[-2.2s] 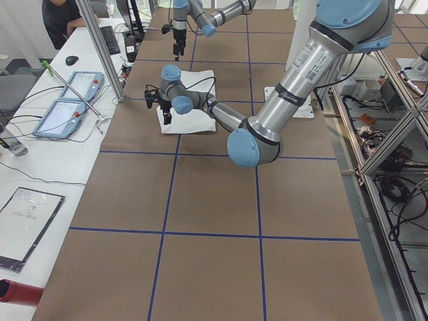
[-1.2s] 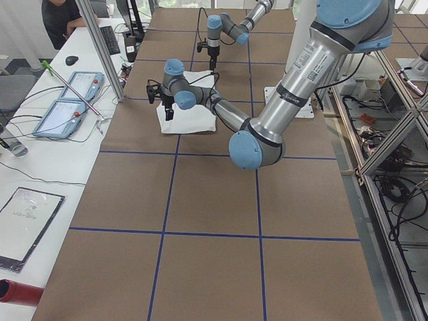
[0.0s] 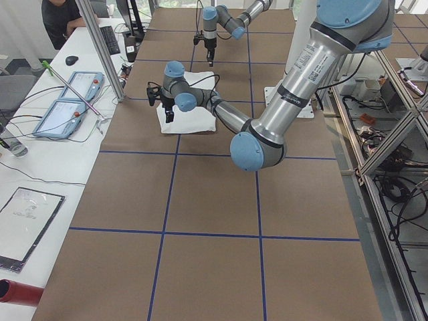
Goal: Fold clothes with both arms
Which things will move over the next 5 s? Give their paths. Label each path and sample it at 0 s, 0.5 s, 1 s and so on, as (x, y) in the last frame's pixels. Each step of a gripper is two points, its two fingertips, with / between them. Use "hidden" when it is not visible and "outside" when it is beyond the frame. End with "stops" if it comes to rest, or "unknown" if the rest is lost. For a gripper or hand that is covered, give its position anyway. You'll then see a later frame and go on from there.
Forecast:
white folded cloth: (188, 101) (188, 101) (188, 101) (188, 101) (188, 101) (197, 91) (213, 79) (226, 75) (233, 75) (240, 75) (244, 75)
robot's left gripper: (168, 123)/(164, 109) (168, 124)/(165, 110) (168, 123)/(165, 109) (168, 124)/(165, 110) (168, 124)/(165, 110) (168, 123)/(165, 108) (168, 121)/(165, 106) (170, 119)/(167, 104) (173, 117)/(170, 102) (194, 106)/(191, 92) (239, 100)/(233, 88)
robot's right gripper: (213, 68)/(213, 68) (213, 72)/(215, 68) (209, 76)/(212, 69) (210, 77)/(211, 73) (211, 75)/(211, 75) (217, 65)/(217, 65) (238, 55)/(238, 55) (269, 56)/(269, 56) (284, 59)/(284, 58) (272, 61)/(272, 54) (246, 54)/(249, 50)

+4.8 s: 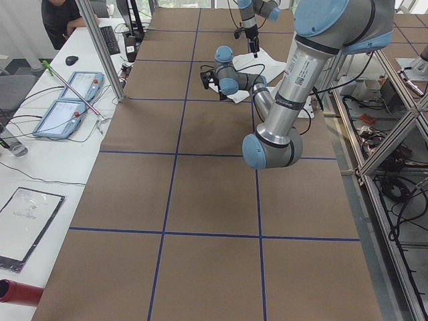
white folded cloth: (244, 75) (244, 75) (244, 75) (244, 75) (240, 77) (235, 80) (220, 87) (207, 93) (198, 96) (196, 96) (194, 96)
robot's left gripper: (219, 100)/(215, 87) (246, 102)/(240, 90) (245, 103)/(239, 92) (239, 103)/(235, 96) (235, 99)/(234, 99) (217, 100)/(217, 99) (192, 105)/(192, 104) (171, 106)/(171, 106) (159, 105)/(159, 105) (156, 103)/(156, 103) (151, 104)/(152, 97)
robot's right gripper: (258, 59)/(260, 53) (240, 51)/(244, 47) (238, 50)/(242, 46) (238, 49)/(242, 46) (238, 49)/(242, 46) (235, 50)/(239, 46) (232, 50)/(236, 47) (231, 51)/(235, 47) (230, 52)/(234, 48) (229, 52)/(233, 49) (226, 53)/(229, 49)

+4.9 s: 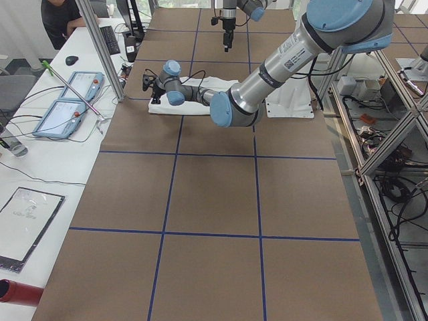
robot's left gripper: (153, 104)/(153, 98) (157, 111)/(157, 98) (175, 107)/(175, 93) (184, 104)/(184, 89) (185, 104)/(185, 90) (187, 104)/(187, 90) (189, 104)/(188, 90) stops
robot's right gripper: (227, 53)/(230, 49) (225, 57)/(227, 52) (225, 72)/(226, 64) (228, 83)/(228, 73) (232, 87)/(230, 77) (234, 89)/(232, 78) (235, 87)/(232, 77) (232, 84)/(229, 74) (232, 77)/(229, 66) (229, 73)/(226, 63) (217, 77)/(215, 67)

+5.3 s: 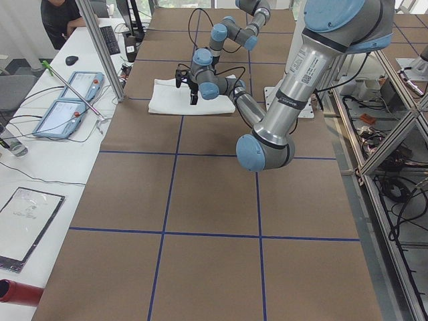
robot's left gripper: (192, 104)/(192, 90) (192, 105)/(191, 90) (192, 104)/(191, 90) (192, 104)/(192, 90) (192, 104)/(191, 89) (192, 102)/(192, 87) (209, 98)/(208, 83) (233, 104)/(229, 91) (235, 112)/(230, 101) (235, 114)/(230, 104) (234, 113)/(231, 107)
robot's right gripper: (210, 80)/(207, 70) (205, 87)/(203, 77) (207, 86)/(204, 76) (207, 84)/(204, 74) (206, 79)/(203, 69) (206, 72)/(203, 62) (210, 68)/(207, 59) (216, 63)/(214, 56) stops

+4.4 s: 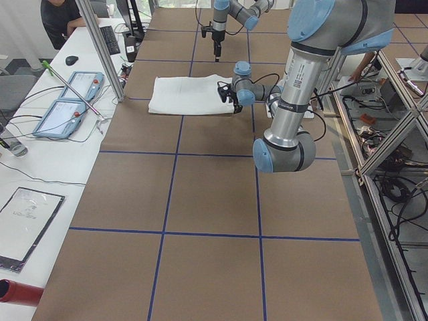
robot's left gripper: (235, 113)/(230, 103) (235, 114)/(230, 106) (233, 111)/(232, 108) (232, 106)/(232, 105) stops
robot's right gripper: (217, 62)/(216, 55) (217, 63)/(216, 56) (217, 63)/(216, 56) (221, 67)/(222, 61) (226, 76)/(232, 70) (229, 81)/(237, 75) (231, 84)/(239, 77) (234, 85)/(241, 78) stops

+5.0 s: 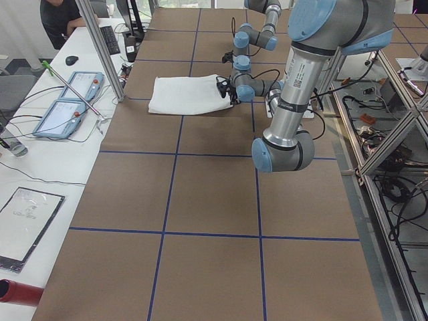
white folded cloth: (194, 94) (194, 94) (195, 94) (197, 94) (202, 95) (206, 96) (207, 97) (209, 98) (208, 98) (206, 98) (204, 99)
robot's left gripper: (232, 104)/(231, 103) (231, 104)/(231, 103) (231, 104)/(231, 103) (232, 103)/(231, 103) (238, 96)/(238, 95) (254, 90)/(254, 89) (258, 89)/(258, 88) (239, 88)/(239, 87) (216, 86)/(216, 85) (201, 88)/(200, 87) (191, 95)/(191, 94)
robot's right gripper: (233, 87)/(240, 81) (234, 87)/(239, 83) (235, 86)/(237, 84) (236, 84)/(236, 84) (237, 80)/(238, 80) (249, 75)/(249, 74) (252, 70)/(252, 70) (236, 67)/(237, 67) (217, 65)/(217, 65) (206, 68)/(206, 67) (202, 73)/(203, 72)

